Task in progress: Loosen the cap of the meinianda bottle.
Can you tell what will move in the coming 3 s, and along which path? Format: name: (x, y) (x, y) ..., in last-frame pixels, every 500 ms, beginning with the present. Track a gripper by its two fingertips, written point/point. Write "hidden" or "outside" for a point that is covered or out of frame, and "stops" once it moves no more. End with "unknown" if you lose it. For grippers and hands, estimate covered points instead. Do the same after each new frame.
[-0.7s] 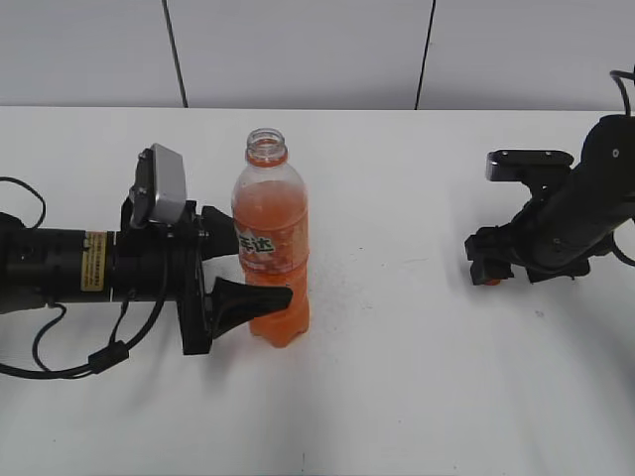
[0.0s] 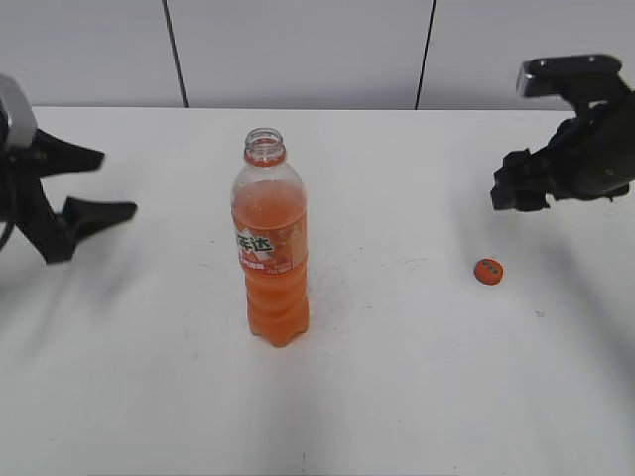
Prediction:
robot's left gripper: (117, 167)/(138, 204) outside outside stops
robot's right gripper: (500, 207)/(550, 197) (633, 40)/outside outside outside stops

